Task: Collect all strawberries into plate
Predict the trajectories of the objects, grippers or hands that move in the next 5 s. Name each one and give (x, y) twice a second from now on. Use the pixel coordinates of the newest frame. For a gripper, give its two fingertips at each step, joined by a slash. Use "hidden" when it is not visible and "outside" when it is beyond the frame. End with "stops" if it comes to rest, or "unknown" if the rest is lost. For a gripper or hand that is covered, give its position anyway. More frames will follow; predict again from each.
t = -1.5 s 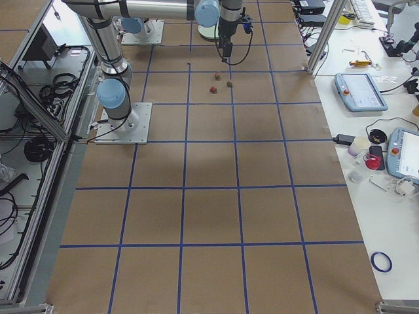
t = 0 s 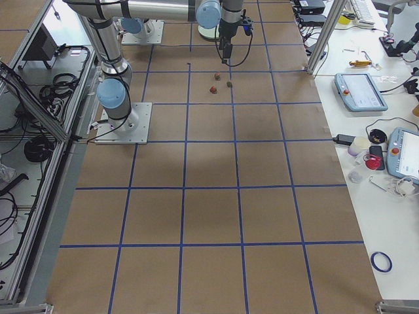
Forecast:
robot's right gripper: (221, 51)/(224, 63) (221, 53)/(223, 65) (223, 54)/(225, 67) (228, 58)/(230, 70) (229, 66)/(232, 77) (227, 72)/(229, 83) (226, 77)/(229, 87) (226, 79)/(228, 89) (225, 82)/(227, 89) (226, 84)/(227, 88) (228, 82)/(229, 85)

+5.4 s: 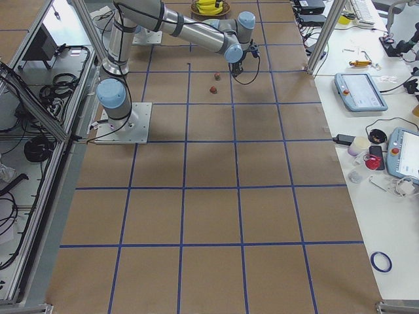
dark red strawberry: (235, 74) (230, 63) (227, 62) (225, 62) (223, 62) (223, 62) hidden hidden hidden hidden hidden
robot's right gripper: (233, 73)/(235, 76) (229, 62)/(230, 65) (222, 62)/(223, 65) (219, 63)/(220, 66) (217, 60)/(219, 67) (219, 53)/(224, 63) (220, 57)/(225, 68) (220, 65)/(223, 77) (220, 73)/(219, 85) (216, 78)/(213, 90) (215, 82)/(212, 92)

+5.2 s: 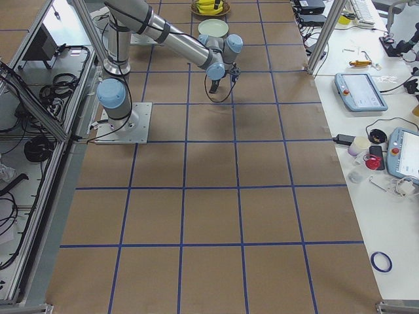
bright red strawberry: (213, 90) (213, 90) (217, 83) (222, 72) (223, 64) (217, 62) (211, 59) (211, 61) stops
robot's right gripper: (213, 82)/(210, 93) (211, 84)/(209, 94) (211, 89)/(210, 92) (221, 79)/(221, 82) (221, 58)/(221, 61) (212, 55)/(213, 58) (208, 58)/(208, 62) (207, 59)/(208, 64) (210, 54)/(211, 64) (216, 54)/(220, 65) (216, 63)/(222, 73)

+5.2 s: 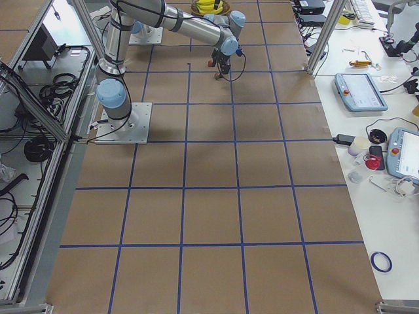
red strawberry: (217, 77) (217, 77) (217, 77) (220, 72) (223, 67) (220, 62) (216, 57) (213, 53) (210, 54) stops
robot's left gripper: (217, 0)/(215, 9) (216, 1)/(215, 10) (216, 1)/(215, 10) (217, 0)/(216, 9) (217, 1)/(216, 10) outside/(217, 7) stops
robot's right gripper: (213, 68)/(220, 78) (212, 72)/(218, 82) (212, 75)/(216, 81) (214, 76)/(216, 79) (220, 68)/(222, 71) (222, 59)/(224, 62) (215, 54)/(217, 58) (210, 53)/(211, 56) (208, 54)/(210, 57) (207, 54)/(209, 57) (207, 48)/(211, 57)

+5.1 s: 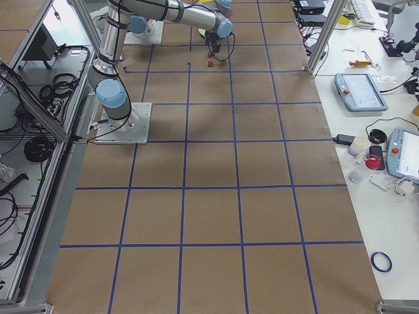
robot's left gripper: outside/(218, 5) outside/(220, 5) (223, 5)/(221, 13) (223, 22)/(220, 29) (222, 28)/(218, 36) (218, 33)/(213, 40) (215, 37)/(209, 43) (213, 45)/(207, 50) (210, 49)/(205, 53) (210, 51)/(206, 54) (209, 52)/(206, 55)
robot's right gripper: (207, 46)/(212, 56) (211, 40)/(216, 51) (218, 44)/(224, 55) (223, 52)/(228, 64) (224, 54)/(229, 67) (224, 55)/(229, 67) (223, 55)/(228, 68) stops

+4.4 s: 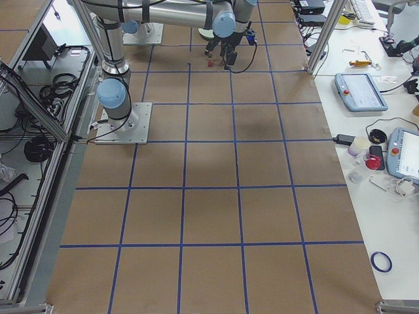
red strawberry: (210, 54) (210, 54) (212, 49) (215, 43) hidden hidden hidden hidden hidden hidden hidden
robot's left gripper: (210, 50)/(206, 54) (209, 52)/(206, 55) (209, 52)/(207, 54) (213, 42)/(211, 44) (217, 25)/(215, 27) (212, 17)/(210, 19) (214, 16)/(209, 19) (220, 15)/(216, 21) (225, 26)/(223, 33) (227, 41)/(228, 48) (224, 54)/(226, 60)

